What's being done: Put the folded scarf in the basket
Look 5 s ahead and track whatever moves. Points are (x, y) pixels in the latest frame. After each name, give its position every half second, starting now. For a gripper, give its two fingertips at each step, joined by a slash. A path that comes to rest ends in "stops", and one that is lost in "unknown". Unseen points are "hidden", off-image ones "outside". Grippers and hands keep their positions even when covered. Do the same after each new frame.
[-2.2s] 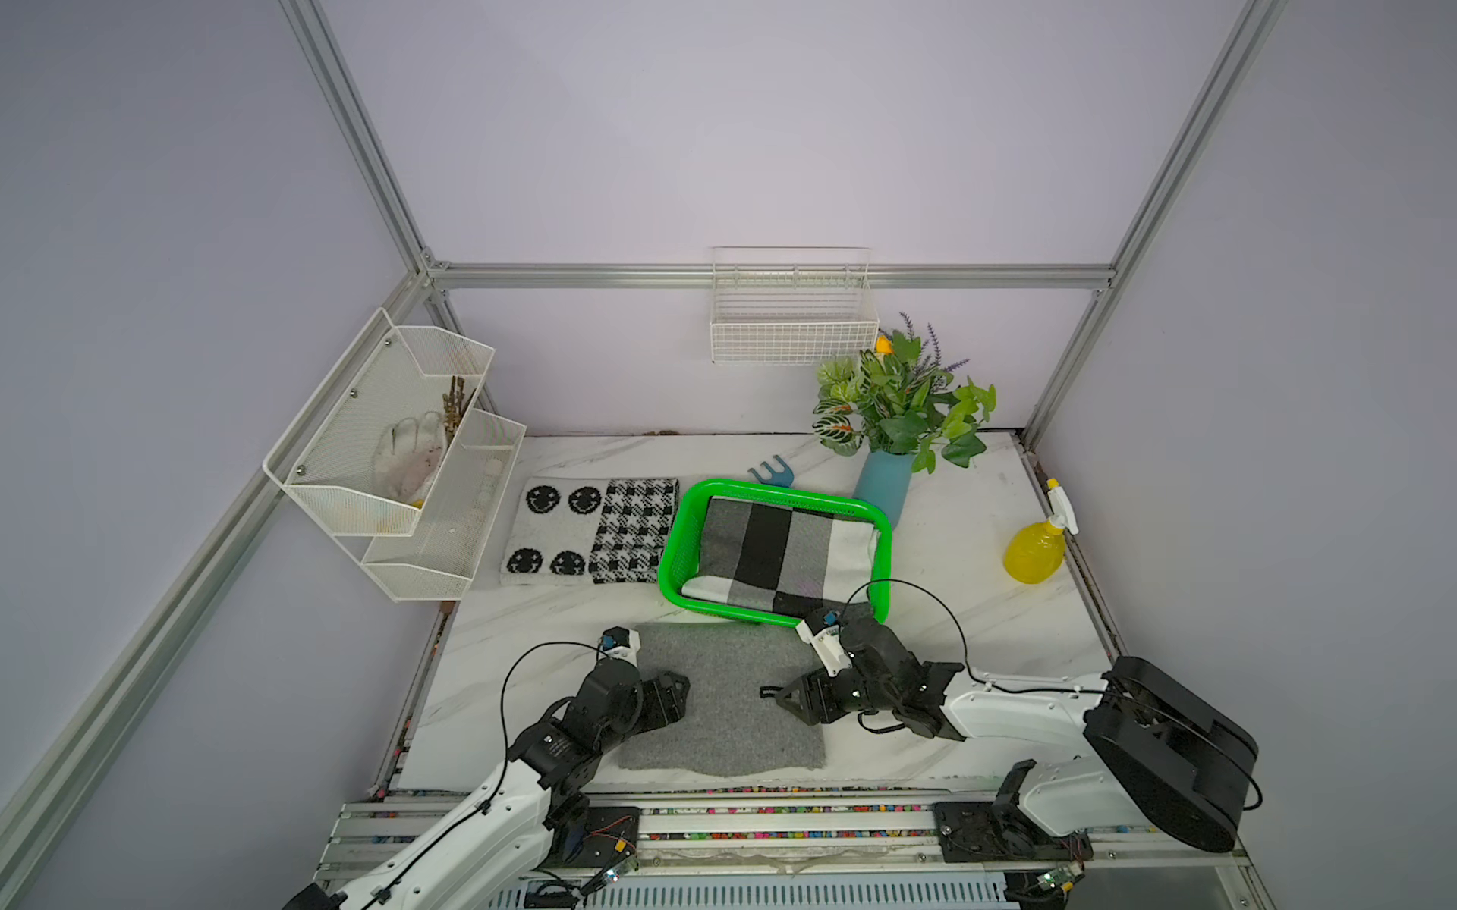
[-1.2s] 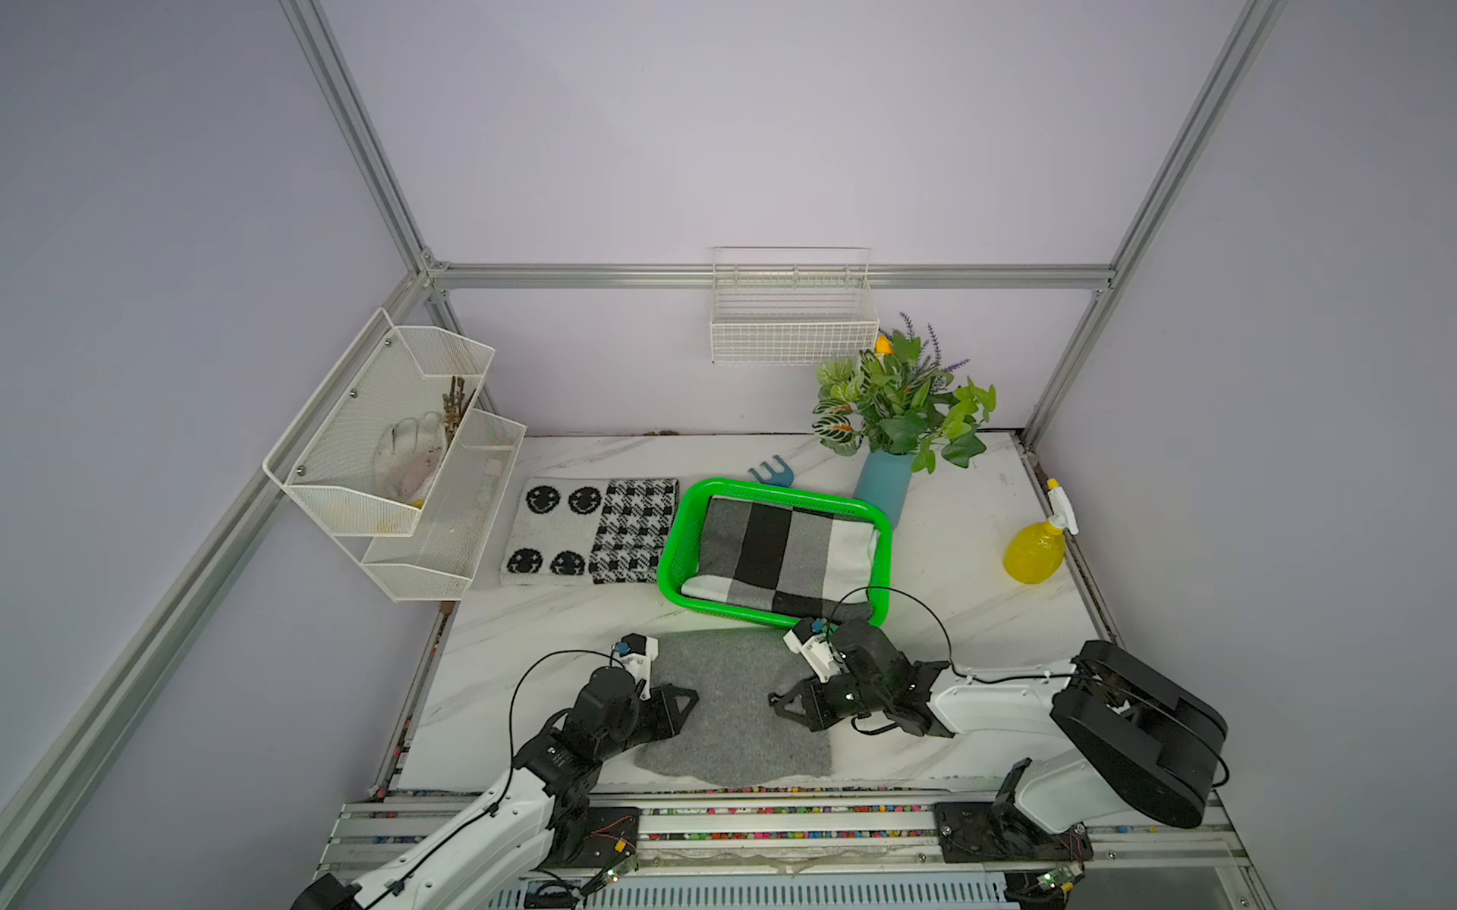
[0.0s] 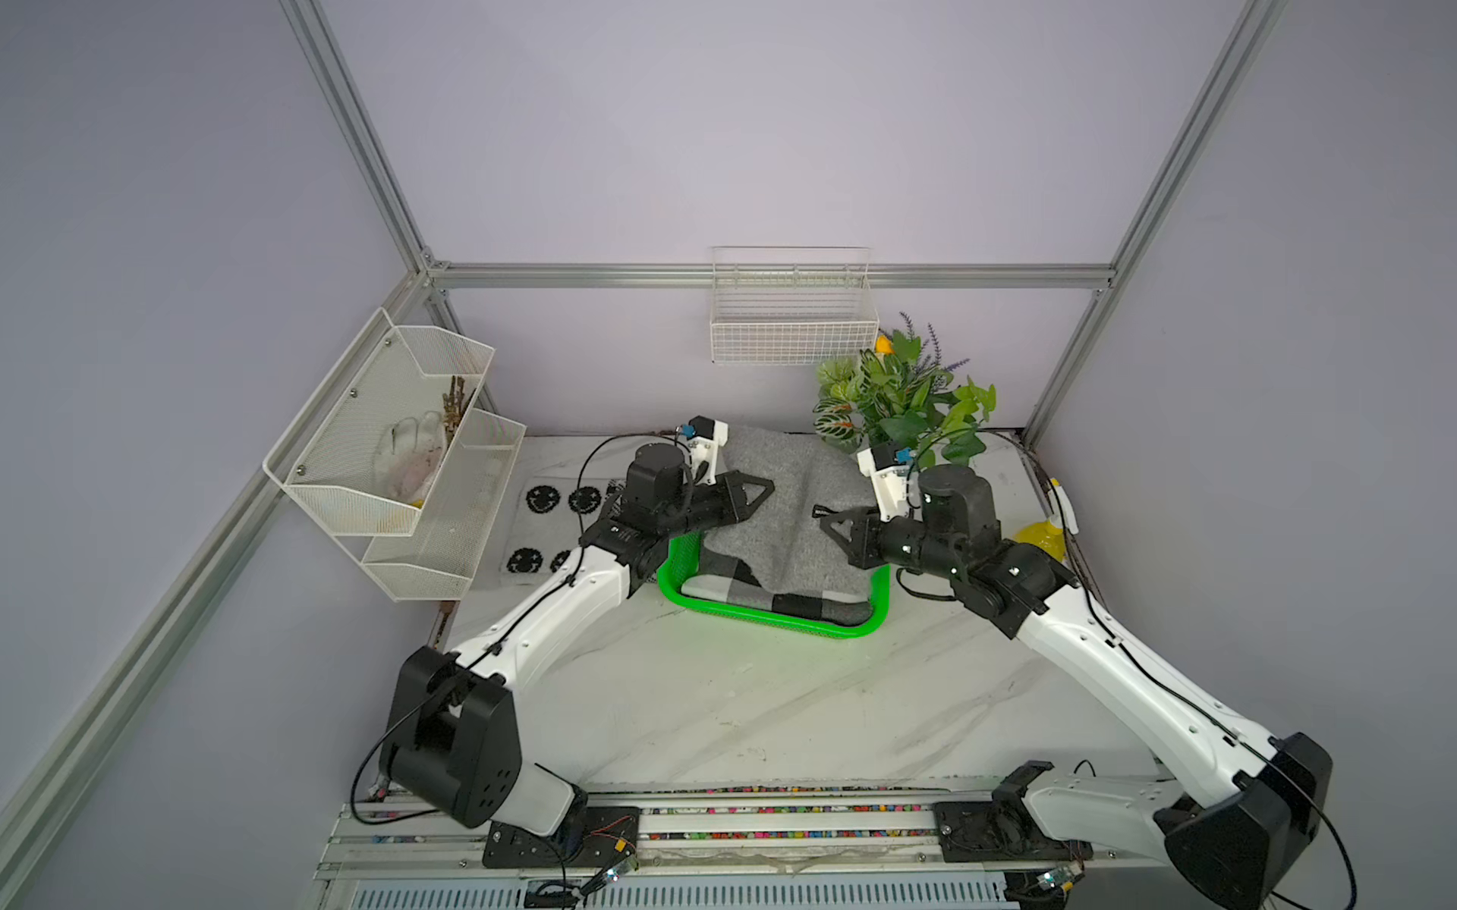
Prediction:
gray folded scarf: (790, 510) (785, 529) (781, 540) stops
robot's left gripper: (769, 487)/(772, 486) (748, 513)/(750, 512) (750, 522)/(752, 520) (741, 534)/(755, 529) (727, 537)/(748, 532) (709, 537)/(733, 534) (710, 513)/(734, 511) (739, 523)/(763, 524) (768, 509)/(789, 511) (752, 550)/(775, 552) (727, 537)/(752, 539)
robot's right gripper: (820, 525)/(824, 524) (809, 550)/(813, 550) (814, 557)/(820, 557) (836, 539)/(862, 538) (824, 540)/(845, 537) (814, 552)/(832, 550) (821, 555)/(838, 553) (822, 557)/(840, 554) (828, 559)/(846, 556) (834, 563)/(852, 560) (841, 565)/(861, 562)

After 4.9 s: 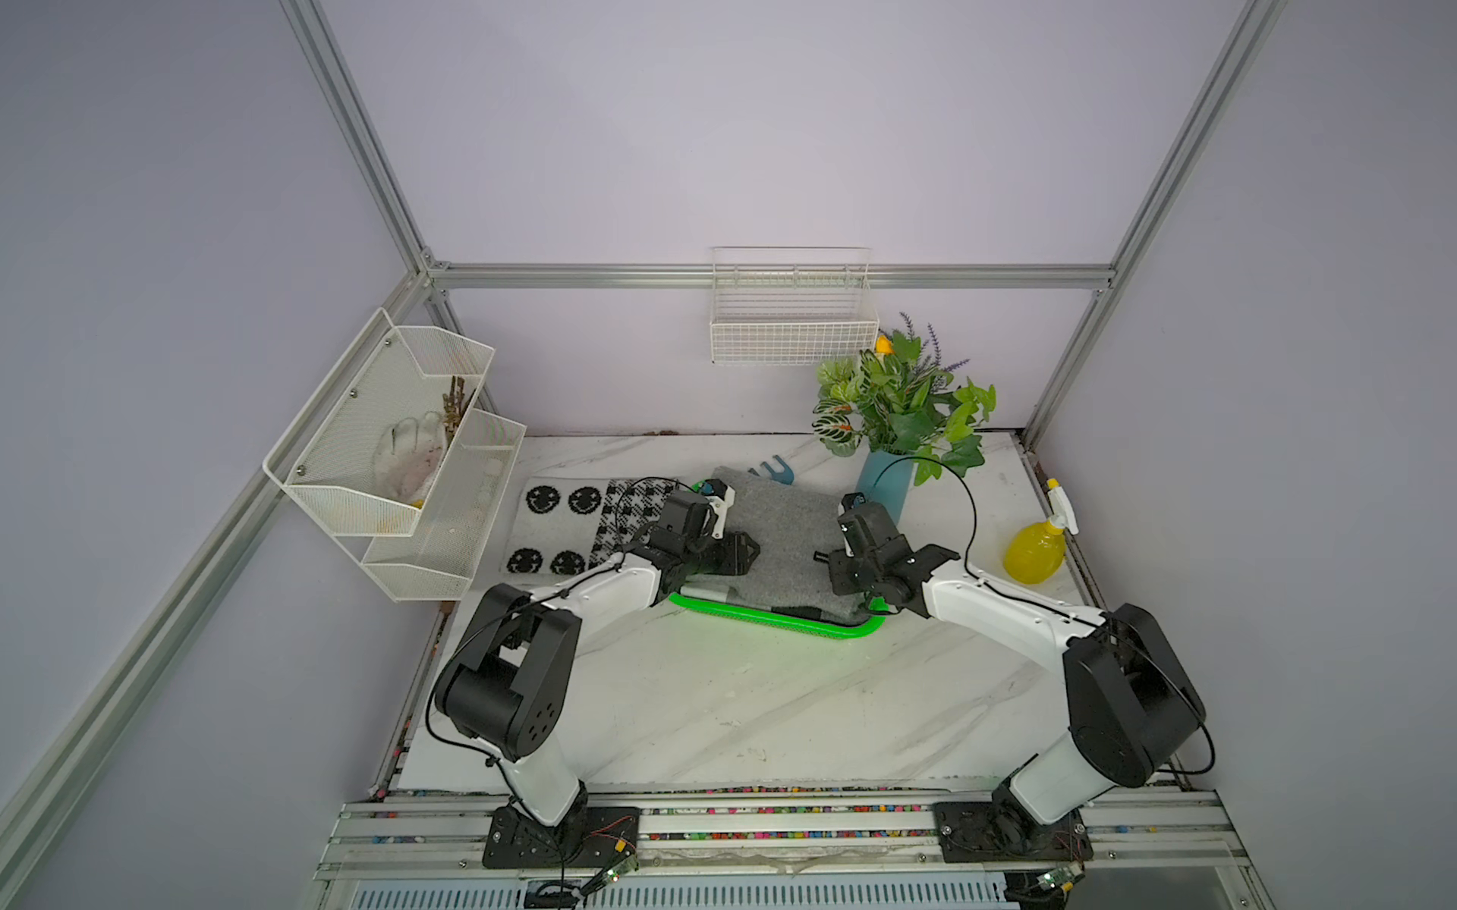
gray folded scarf: (783, 541) (781, 541) (781, 541) (796, 546) (813, 554) (806, 565) stops
smiley and houndstooth scarf: (590, 530) (590, 530) (590, 530) (590, 530) (590, 530) (590, 530) (590, 530) (590, 530) (590, 530) (590, 535) (595, 577)
green plastic basket: (776, 557) (776, 557) (776, 557) (791, 562) (809, 571) (805, 580) stops
black, gray and white checked scarf: (781, 562) (781, 562) (781, 562) (796, 566) (814, 576) stops
robot's left gripper: (737, 548)/(760, 548) (662, 515)/(695, 514) (658, 542)/(688, 540) (685, 559)/(700, 558) (704, 585)/(717, 585) (686, 602)/(713, 602) (617, 574)/(649, 565) (593, 573)/(624, 553) (600, 504)/(617, 496) (604, 531)/(614, 529) (615, 584)/(622, 583)
robot's right gripper: (835, 565)/(853, 562) (873, 563)/(904, 562) (873, 578)/(904, 576) (883, 576)/(910, 576) (894, 573)/(916, 573) (888, 571)/(912, 571) (892, 565)/(917, 566) (888, 573)/(911, 573) (886, 573)/(908, 572) (882, 574)/(904, 572) (873, 573)/(893, 571)

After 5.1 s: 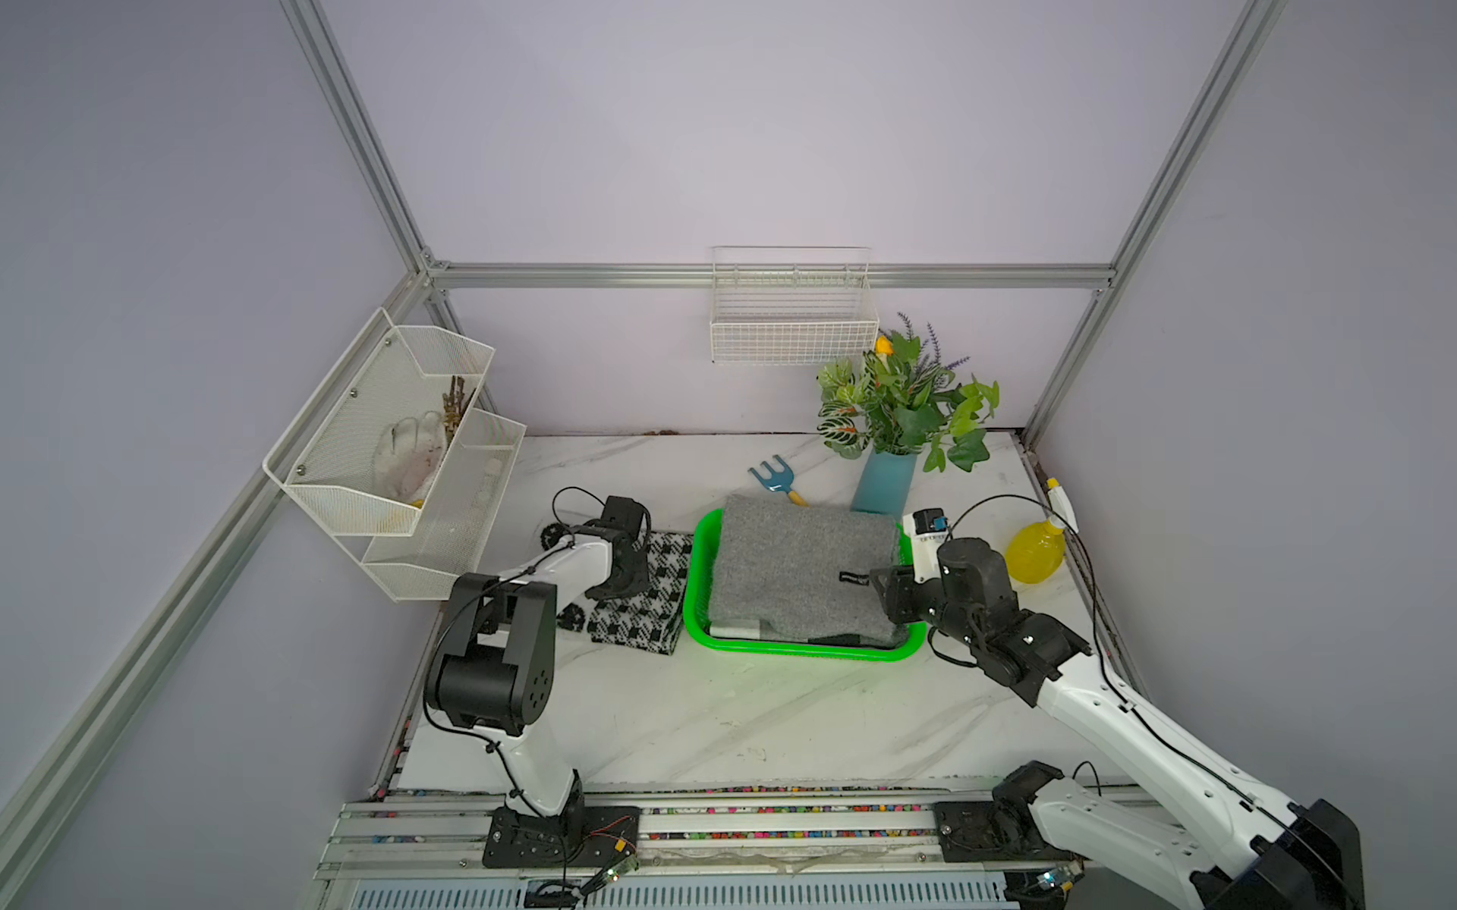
smiley and houndstooth scarf: (596, 585) (610, 630) (613, 653) stops
robot's left gripper: (620, 593)/(628, 592) (633, 635)/(642, 634) (627, 645)/(636, 644) (611, 640)/(630, 635) (578, 652)/(605, 639) (567, 641)/(595, 625) (560, 620)/(589, 597) (550, 622)/(578, 595) (538, 633)/(568, 605) stops
robot's right gripper: (870, 574)/(890, 572) (794, 670)/(807, 660) (763, 682)/(784, 671) (779, 660)/(803, 651) (729, 675)/(753, 665) (709, 671)/(733, 664) (691, 660)/(717, 652) stops

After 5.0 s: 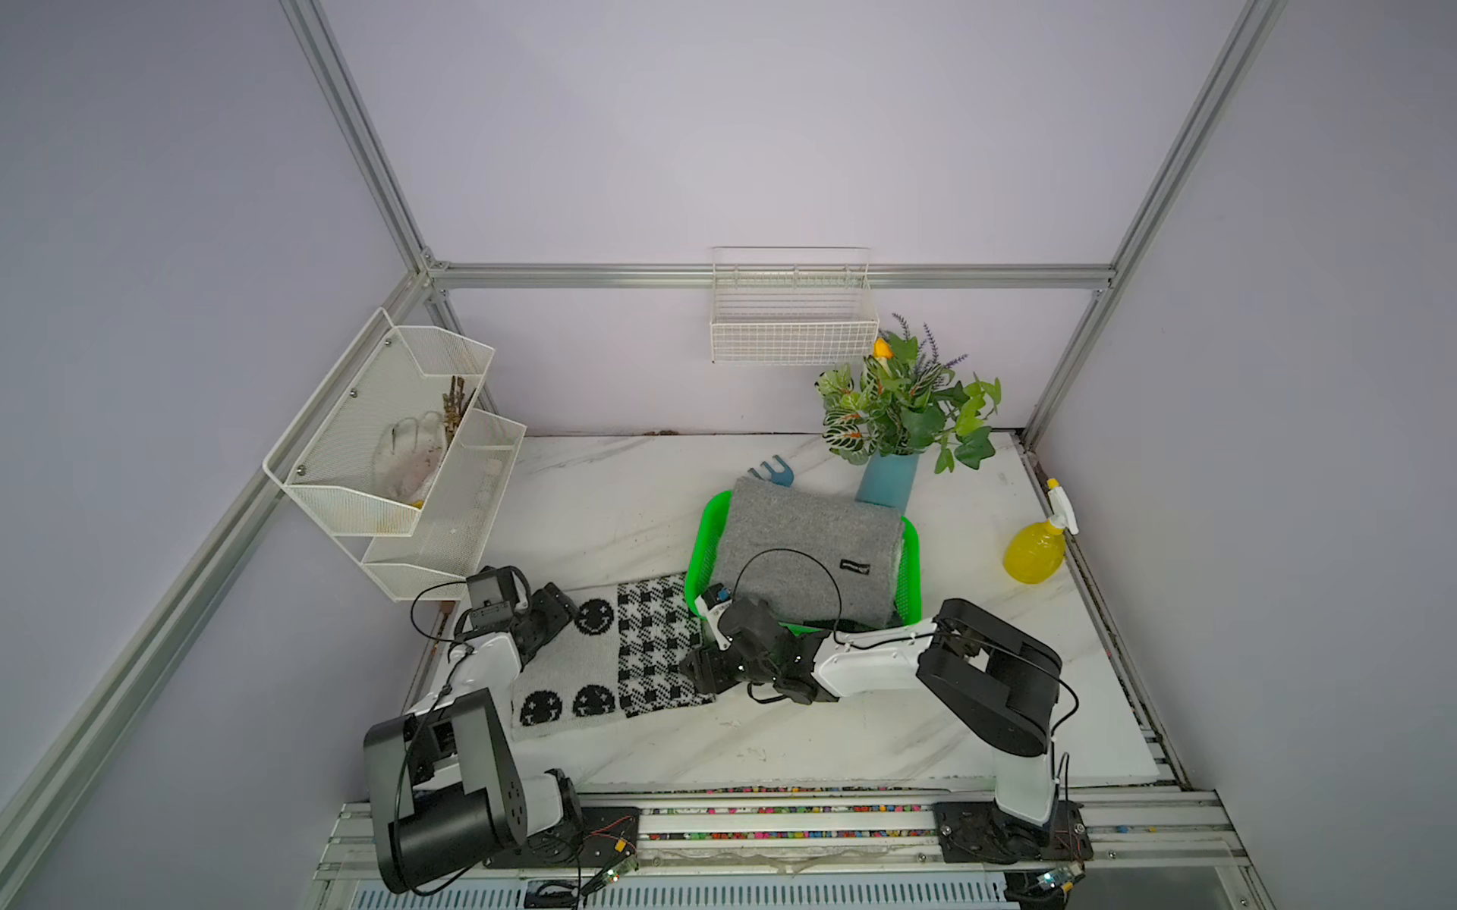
robot's left gripper: (538, 632)/(569, 600) (520, 649)/(557, 617) (510, 663)/(555, 626) (525, 660)/(562, 629) (532, 654)/(567, 624) (534, 652)/(570, 623) (536, 650)/(572, 622) (533, 644)/(576, 610) (517, 643)/(565, 607) (520, 693)/(560, 647) (539, 649)/(571, 613)
robot's right gripper: (682, 667)/(709, 655) (678, 665)/(704, 653) (679, 669)/(705, 655) (661, 664)/(684, 652) (694, 662)/(723, 650) (676, 660)/(704, 649) (655, 655)/(666, 651) (667, 653)/(671, 651) (685, 656)/(689, 654) stops

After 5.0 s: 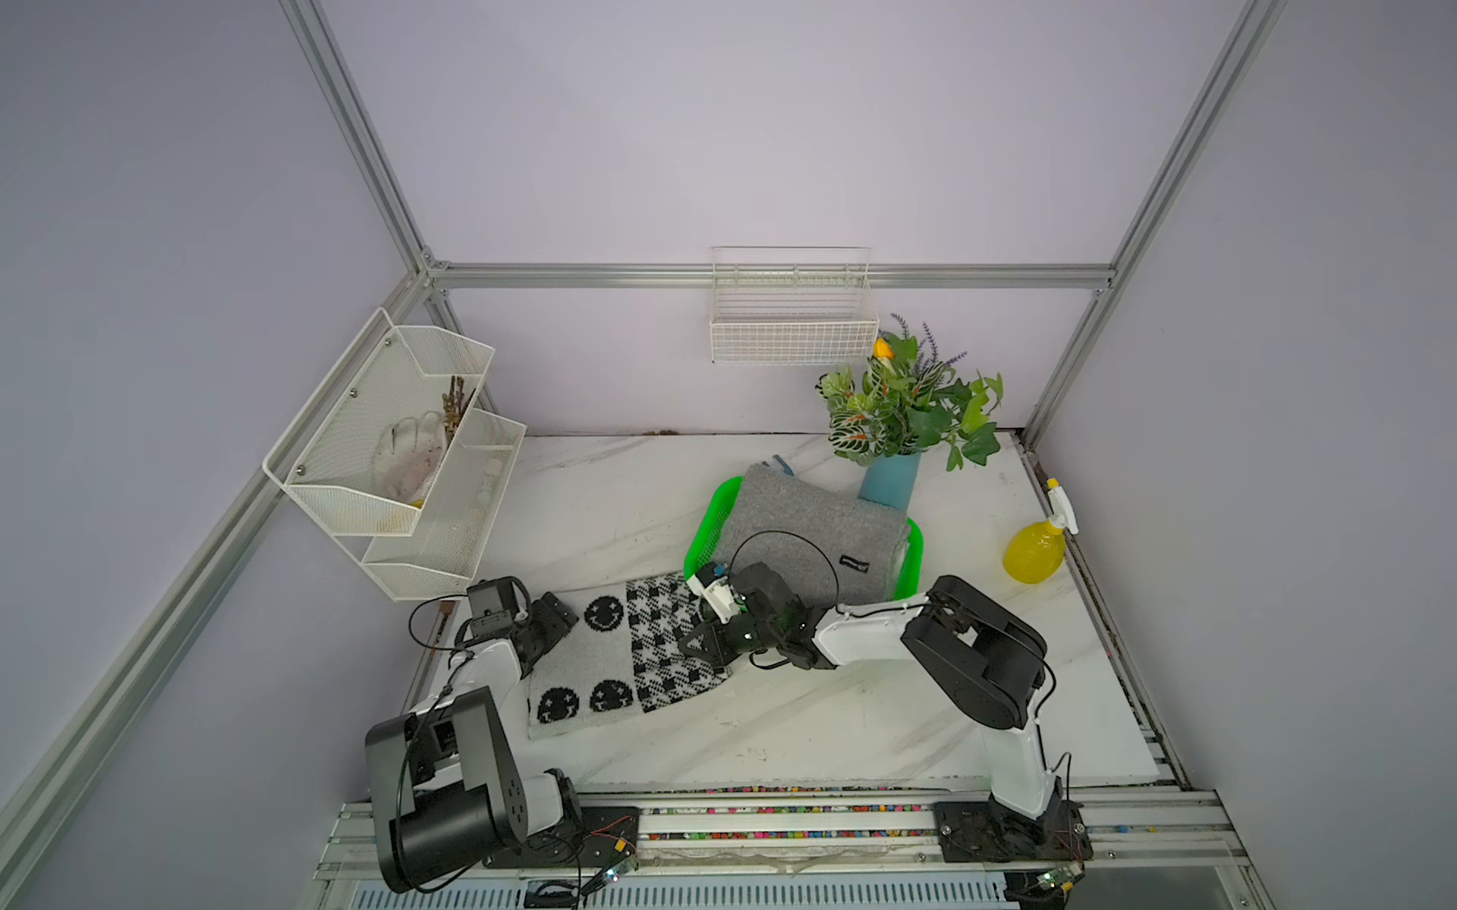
smiley and houndstooth scarf: (624, 651) (630, 644) (627, 648) (604, 632) (633, 567) (744, 526) (806, 539) (813, 537) (812, 541) (809, 548) (799, 549)
robot's left gripper: (539, 649)/(571, 613) (586, 625)/(587, 624) (581, 610)/(584, 608) (568, 584)/(572, 582) (574, 509)/(577, 507) (702, 464)/(705, 462) (756, 478)/(759, 477) (771, 481)/(774, 480) (773, 486)/(776, 486) (754, 502)/(774, 500) (739, 504)/(759, 503)
robot's right gripper: (681, 647)/(684, 645) (686, 642)/(689, 640) (675, 647)/(678, 645) (644, 644)/(648, 642) (684, 580)/(688, 577) (798, 561)/(803, 559) (848, 580)/(853, 580) (856, 582)/(861, 582) (858, 587)/(867, 588) (868, 585)/(895, 588) (857, 589)/(874, 590)

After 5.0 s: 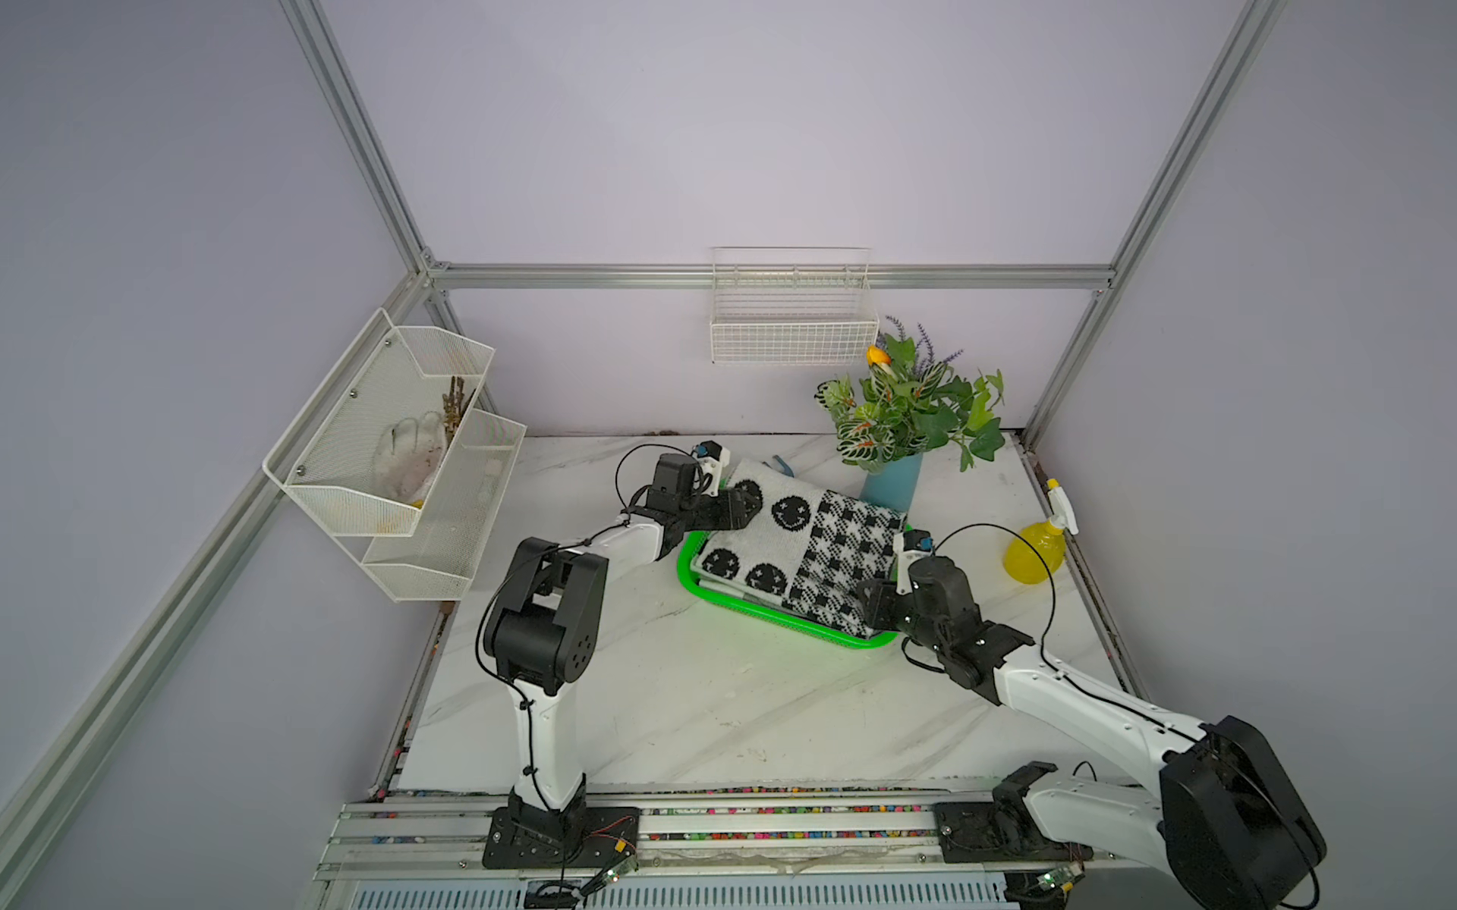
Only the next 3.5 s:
robot's left gripper: (739, 505)/(760, 504) (730, 515)/(752, 514) (717, 512)/(747, 507) (696, 508)/(737, 500) (607, 509)/(662, 505) (551, 576)/(608, 573) (560, 561)/(614, 561) (569, 553)/(621, 556)
robot's right gripper: (859, 587)/(875, 589) (864, 579)/(889, 582) (859, 592)/(884, 593) (868, 585)/(899, 587) (877, 548)/(932, 545) (899, 568)/(953, 561) (915, 554)/(972, 552) (922, 545)/(979, 547)

